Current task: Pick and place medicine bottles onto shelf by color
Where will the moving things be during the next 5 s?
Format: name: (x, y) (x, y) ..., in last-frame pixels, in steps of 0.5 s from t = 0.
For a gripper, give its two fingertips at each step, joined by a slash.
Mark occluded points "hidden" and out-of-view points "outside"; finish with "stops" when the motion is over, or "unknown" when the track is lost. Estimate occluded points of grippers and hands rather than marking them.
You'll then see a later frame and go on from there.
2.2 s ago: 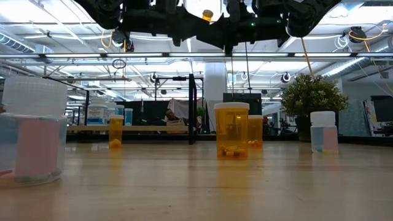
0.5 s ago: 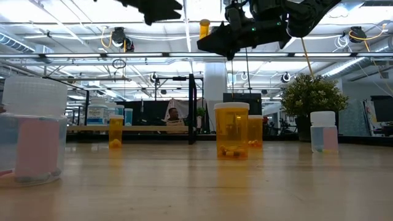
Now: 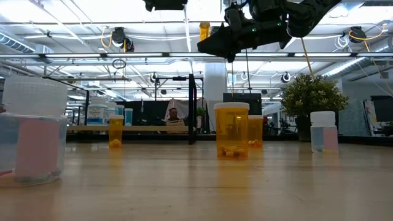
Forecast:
slim amber pill bottle: (204, 34) (204, 34) (204, 35) (204, 36) (204, 37) (204, 38) (201, 40) (188, 47) (170, 64) (158, 83) (145, 100)
robot's left gripper: (184, 9)/(188, 4) (201, 22)/(206, 14) (206, 30)/(210, 23) (209, 33)/(212, 28) (209, 32)/(212, 29) (209, 33)/(211, 30) (206, 35)/(209, 31) (189, 42)/(192, 40) (174, 60)/(179, 59) (158, 76)/(165, 76) (143, 94)/(150, 94)
robot's right gripper: (198, 46)/(199, 49) (198, 47)/(199, 50) (198, 48)/(199, 51) (198, 48)/(199, 51) (198, 49)/(199, 52) (199, 49)/(199, 52) (198, 48)/(200, 53) (201, 55)/(203, 63) (212, 56)/(214, 61) (221, 48)/(223, 54) (221, 49)/(223, 54)

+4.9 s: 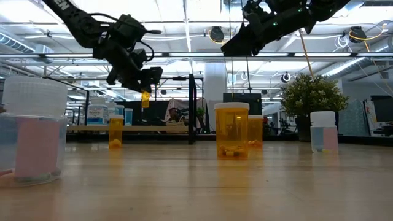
slim amber pill bottle: (146, 98) (142, 109) (142, 116) stops
robot's left gripper: (146, 92)/(152, 92) (143, 102)/(149, 102) (143, 109)/(149, 110) (143, 110)/(150, 111) (143, 111)/(150, 111) (143, 112)/(149, 112) (142, 112)/(151, 113) (145, 91)/(156, 91) (139, 62)/(143, 58) (110, 77)/(109, 73) (116, 106)/(118, 112)
robot's right gripper: (221, 49)/(224, 54) (220, 48)/(223, 53) (220, 48)/(223, 53) (220, 48)/(223, 53) (220, 48)/(223, 53) (220, 48)/(223, 53) (220, 48)/(223, 53) (220, 48)/(223, 53) (221, 49)/(223, 54) (223, 45)/(224, 55) (224, 35)/(223, 46)

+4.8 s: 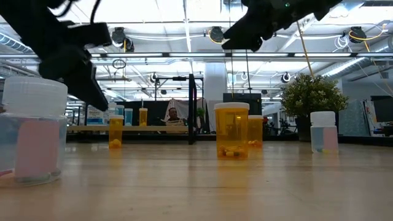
medium amber pill bottle: (115, 131) (115, 131) (115, 131) (115, 131) (122, 124) (135, 92) (141, 84) (141, 90) (136, 107) (133, 115) (137, 115)
robot's left gripper: (108, 106)/(108, 110) (121, 113)/(119, 118) (121, 119)/(119, 122) (122, 121)/(121, 123) (125, 118)/(125, 119) (141, 85)/(140, 85) (150, 70)/(152, 70) (141, 84)/(144, 85) (137, 101)/(141, 101) (134, 109)/(138, 110) (138, 108)/(142, 108)
robot's right gripper: (223, 37)/(222, 47) (226, 39)/(224, 49) (228, 41)/(225, 50) (228, 41)/(225, 50) (228, 41)/(225, 50) (228, 42)/(225, 50) (228, 42)/(225, 50) (225, 45)/(224, 50) stops

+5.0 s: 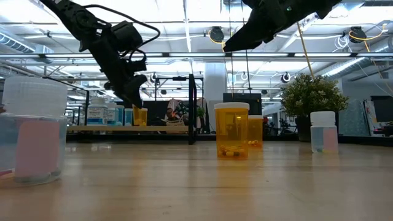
robot's left gripper: (138, 108)/(142, 108) (139, 107)/(142, 108) (138, 115)/(143, 117) (141, 108)/(147, 111) (119, 84)/(127, 85) (110, 94)/(118, 97) (110, 98)/(119, 101) (109, 103)/(119, 106) (111, 104)/(121, 107) (114, 103)/(124, 106) (115, 101)/(125, 103)

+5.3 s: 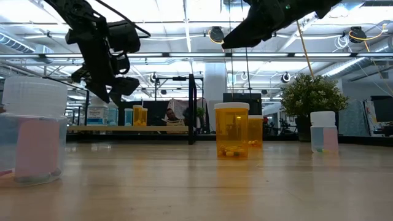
wide amber pill bottle: (254, 131) (254, 131) (254, 131) (254, 131) (254, 131) (254, 131) (254, 131) (253, 129) (251, 110) (246, 77) (246, 69)
robot's left gripper: (110, 102)/(120, 105) (110, 107)/(119, 110) (113, 108)/(122, 110) (122, 94)/(131, 96) (132, 65)/(139, 64) (135, 63)/(142, 62) (139, 60)/(145, 58) (140, 60)/(146, 57) (154, 53)/(159, 49) (192, 57)/(202, 52) (230, 63)/(247, 61)
robot's right gripper: (223, 41)/(222, 47) (222, 39)/(222, 46) (222, 39)/(222, 46) (225, 43)/(225, 51) (251, 69)/(251, 75) (249, 98)/(252, 101) (247, 118)/(250, 120) (246, 123)/(248, 124) (242, 98)/(244, 102) (241, 59)/(243, 69) (242, 55)/(244, 66)

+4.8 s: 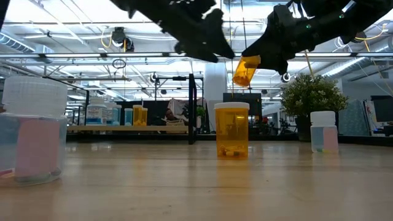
wide amber pill bottle: (246, 69) (245, 68) (245, 66) (244, 65) (237, 56) (200, 45) (174, 72) (166, 93) (167, 96) (166, 101) (164, 107)
robot's left gripper: (218, 61)/(233, 57) (236, 65)/(253, 62) (240, 63)/(253, 61) (242, 64)/(253, 62) (238, 57)/(247, 54) (198, 40)/(207, 39) (170, 69)/(180, 68) (163, 93)/(173, 93) (164, 94)/(174, 93) (163, 99)/(173, 99) (163, 107)/(173, 107)
robot's right gripper: (242, 55)/(244, 66) (241, 53)/(243, 63) (240, 51)/(242, 61) (240, 51)/(242, 62) (240, 40)/(242, 54) (253, 27)/(253, 47) (255, 37)/(255, 52) stops

